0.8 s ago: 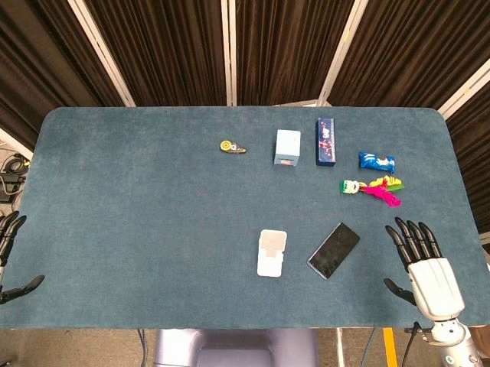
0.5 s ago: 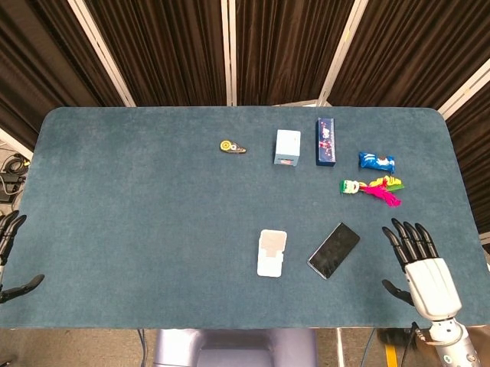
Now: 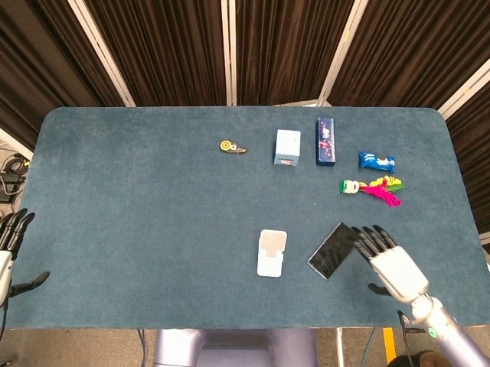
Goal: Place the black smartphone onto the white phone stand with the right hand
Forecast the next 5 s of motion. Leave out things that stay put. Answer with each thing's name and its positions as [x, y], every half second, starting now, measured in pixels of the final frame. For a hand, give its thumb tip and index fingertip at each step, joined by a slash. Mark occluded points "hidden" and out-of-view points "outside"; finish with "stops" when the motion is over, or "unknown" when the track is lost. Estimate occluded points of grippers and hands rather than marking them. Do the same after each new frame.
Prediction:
black smartphone: [334, 251] [334, 251] [334, 251] [334, 251] [335, 251] [337, 250] [335, 237] [312, 232] [292, 226] [283, 232] [275, 239]
left robot hand: [49, 272]/[34, 213] [51, 267]/[38, 209] [52, 266]/[39, 208] [53, 265]/[41, 207] [54, 265]/[43, 208] [55, 266]/[44, 209] [55, 266]/[44, 209] [54, 265]/[42, 208] [52, 263]/[39, 206] stops
right robot hand: [368, 285]/[350, 237] [355, 277]/[315, 246] [348, 270]/[312, 246] [343, 264]/[311, 245] [345, 261]/[316, 243] [347, 259]/[324, 243] [345, 248]/[321, 233] [328, 235]/[296, 228] [312, 220]/[278, 216] [300, 225]/[268, 222] [293, 231]/[262, 231]

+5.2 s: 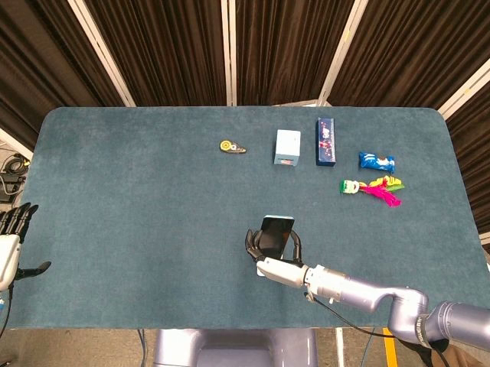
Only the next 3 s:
right robot hand: [292, 231]/[260, 231] [297, 227]/[266, 226] [299, 230]/[267, 228] [299, 231]/[260, 227] [307, 234]/[269, 224] [332, 239]/[295, 206] [373, 245]/[357, 196]

